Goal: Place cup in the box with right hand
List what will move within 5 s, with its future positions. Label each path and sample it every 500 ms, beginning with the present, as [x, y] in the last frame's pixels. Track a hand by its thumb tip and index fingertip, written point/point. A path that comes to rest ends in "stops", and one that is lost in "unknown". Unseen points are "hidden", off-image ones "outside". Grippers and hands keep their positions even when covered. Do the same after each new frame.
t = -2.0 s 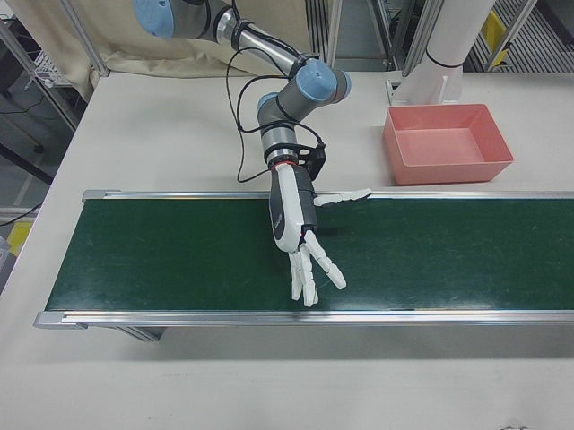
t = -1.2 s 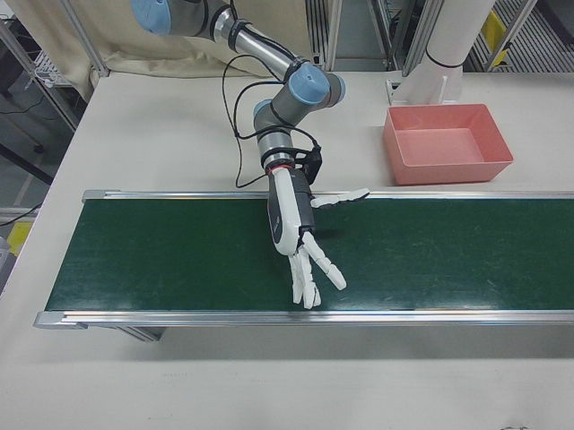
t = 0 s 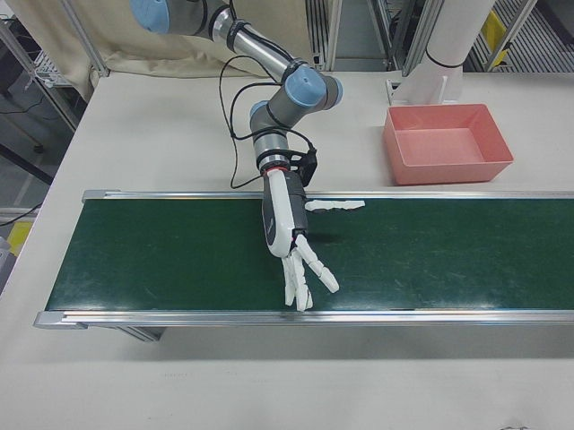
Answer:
blue plastic cup: hidden hidden hidden hidden hidden hidden hidden [563, 241] [524, 241] [484, 241] [444, 241]
five-fingered robot hand: [363, 203]/[336, 290] [366, 201]/[341, 288] [369, 202]/[344, 288] [371, 203]/[347, 287] [373, 200]/[351, 287] [376, 198]/[354, 286] [382, 198]/[363, 285] [389, 199]/[371, 285] stops

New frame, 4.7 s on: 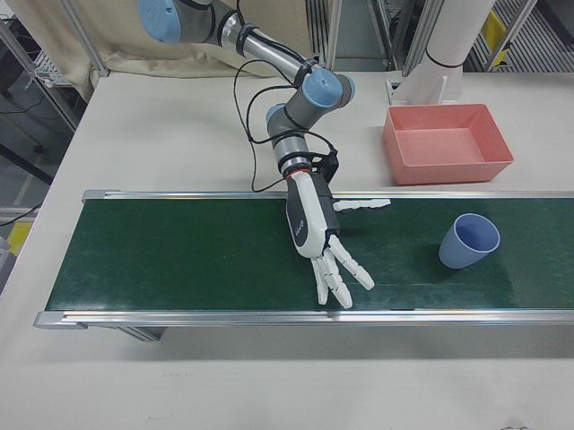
blue plastic cup: [469, 241] [429, 240] [392, 240] [362, 239] [379, 203] [423, 146] [458, 102] [463, 104] [466, 107] [450, 124] [433, 141]
five-fingered robot hand: [389, 202]/[371, 288] [387, 204]/[369, 289] [384, 210]/[367, 288] [377, 224]/[368, 283] [402, 188]/[400, 241] [445, 123]/[450, 179] [478, 74]/[491, 130] [475, 79]/[495, 126] [472, 84]/[499, 123] [470, 77]/[499, 126] [468, 70]/[499, 130]

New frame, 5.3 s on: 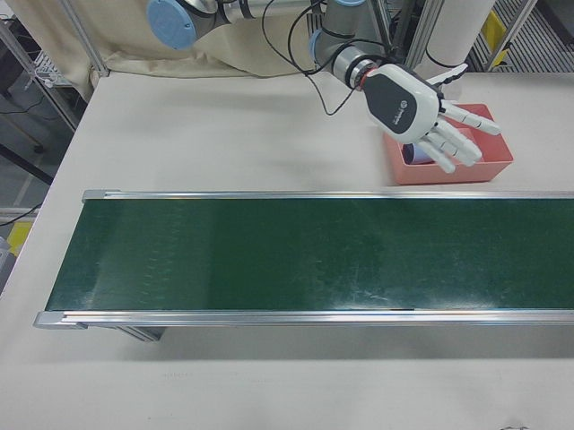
blue plastic cup: [423, 151] [421, 147] [418, 139] [415, 132] stops
five-fingered robot hand: [466, 66]/[499, 132] [382, 118]/[380, 209] [261, 118]/[217, 214] [152, 117]/[71, 217] [136, 111]/[49, 208] [127, 109]/[37, 203] [128, 110]/[39, 204] [130, 110]/[41, 205] stops

